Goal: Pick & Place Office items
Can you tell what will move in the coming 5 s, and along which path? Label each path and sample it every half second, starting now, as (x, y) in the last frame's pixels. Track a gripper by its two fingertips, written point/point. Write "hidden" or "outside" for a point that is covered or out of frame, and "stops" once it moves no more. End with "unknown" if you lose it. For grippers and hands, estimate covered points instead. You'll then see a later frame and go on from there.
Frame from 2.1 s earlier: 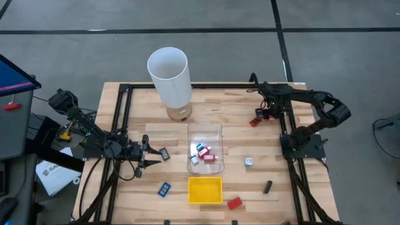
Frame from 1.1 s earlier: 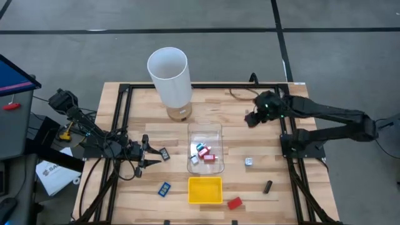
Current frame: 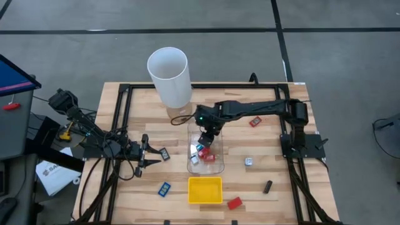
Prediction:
robot's right gripper: (204, 141)/(206, 138) (200, 154)/(201, 150) (197, 157)/(199, 153) (196, 158)/(199, 153) (196, 154)/(198, 149) (219, 162)/(221, 156) (235, 167)/(241, 161) (244, 163)/(253, 157) (244, 164)/(254, 158) (243, 164)/(252, 160) (245, 163)/(250, 160)

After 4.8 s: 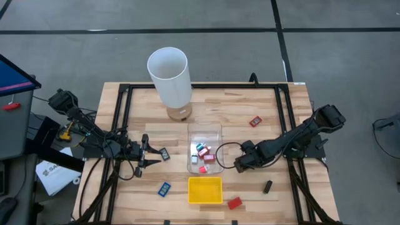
robot's left gripper: (162, 154)/(161, 161) (162, 154)/(161, 161) (162, 154)/(161, 161) (162, 154)/(161, 161) (163, 154)/(161, 161) (163, 154)/(161, 161) (163, 154)/(161, 161) (163, 154)/(162, 161) (163, 151)/(162, 157) (162, 143)/(163, 150) (164, 138)/(165, 145)
robot's right gripper: (244, 164)/(251, 160) (244, 161)/(249, 159) (231, 149)/(235, 146) (207, 150)/(211, 146) (197, 153)/(200, 148) (194, 153)/(197, 148) (193, 156)/(198, 148) (213, 155)/(218, 147) (245, 162)/(255, 157) (256, 167)/(266, 166) (256, 190)/(267, 190)

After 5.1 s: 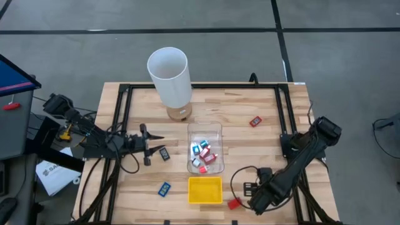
black digital clock: hidden hidden hidden hidden (242, 179) (224, 186) (217, 188) (214, 189) (211, 190) (207, 192) (206, 193)
robot's left gripper: (165, 138)/(166, 145) (167, 139)/(167, 146) (167, 144)/(167, 150) (166, 147)/(166, 154) (167, 145)/(166, 152) stops
robot's right gripper: (257, 191)/(268, 192) (263, 191)/(273, 191) (263, 191)/(271, 191) (266, 191)/(268, 190) (249, 183)/(251, 183) (223, 191)/(225, 190) (215, 202)/(216, 200) (212, 200)/(214, 198) (212, 198)/(214, 196) (211, 196)/(214, 193) (228, 197)/(234, 189)

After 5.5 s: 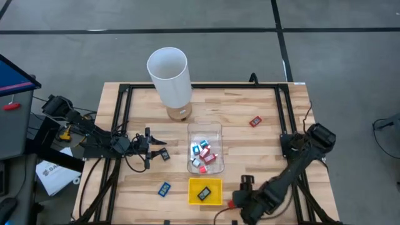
red digital clock: (234, 203) hidden hidden hidden (214, 198) (208, 192) (208, 195) (210, 197) stops
robot's left gripper: (167, 144)/(167, 150) (167, 145)/(167, 152) (167, 146)/(167, 152) (167, 146)/(167, 152) (167, 146)/(167, 152) (167, 146)/(167, 152) (167, 146)/(167, 152) (166, 156)/(164, 164) (168, 146)/(169, 157) (156, 149)/(154, 162) (167, 146)/(161, 158)
robot's right gripper: (239, 205)/(239, 194) (239, 203)/(237, 194) (238, 210)/(236, 202) (236, 209)/(235, 202) (218, 200)/(216, 192) (212, 195)/(209, 187) (212, 197)/(209, 188) (230, 193)/(229, 184) (241, 185)/(241, 176) (241, 186)/(241, 176) (239, 182)/(240, 173)

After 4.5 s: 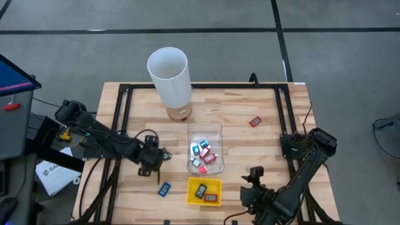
black digital clock: (164, 154) hidden hidden hidden (177, 173) (184, 185) (199, 194) (208, 196) stops
robot's left gripper: (156, 149)/(154, 162) (167, 146)/(161, 158) (167, 147)/(161, 157) (167, 151)/(163, 159) (177, 167)/(174, 172) (180, 189)/(177, 196) (202, 196)/(199, 204) (210, 192)/(208, 200) (210, 190)/(208, 200) (183, 169)/(185, 179) (156, 174)/(162, 181)
robot's right gripper: (241, 186)/(241, 176) (239, 182)/(240, 173) (240, 185)/(243, 176) (240, 186)/(242, 176) (242, 184)/(244, 175) (246, 183)/(249, 174) (252, 185)/(254, 176) (251, 188)/(253, 178) (250, 188)/(252, 178) (249, 187)/(252, 178) (246, 184)/(249, 174)

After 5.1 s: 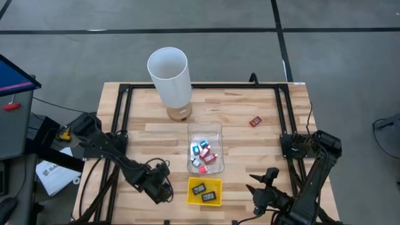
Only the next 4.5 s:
blue digital clock: hidden hidden hidden (174, 184) (184, 197) (192, 193) (199, 190) (200, 188) (201, 185) (201, 185)
robot's left gripper: (159, 179)/(166, 187) (161, 191)/(169, 197) (164, 190)/(169, 193) (169, 178)/(173, 183) (183, 196)/(184, 204) (195, 188)/(195, 196) (195, 189)/(195, 197) (198, 186)/(198, 197) (181, 181)/(182, 193) (171, 148)/(174, 159)
robot's right gripper: (246, 184)/(249, 174) (253, 191)/(254, 181) (255, 194)/(257, 184) (255, 193)/(256, 184) (255, 193)/(256, 184) (254, 194)/(257, 184) (254, 194)/(257, 184) (254, 194)/(257, 184) (249, 181)/(253, 171) (247, 146)/(252, 138)

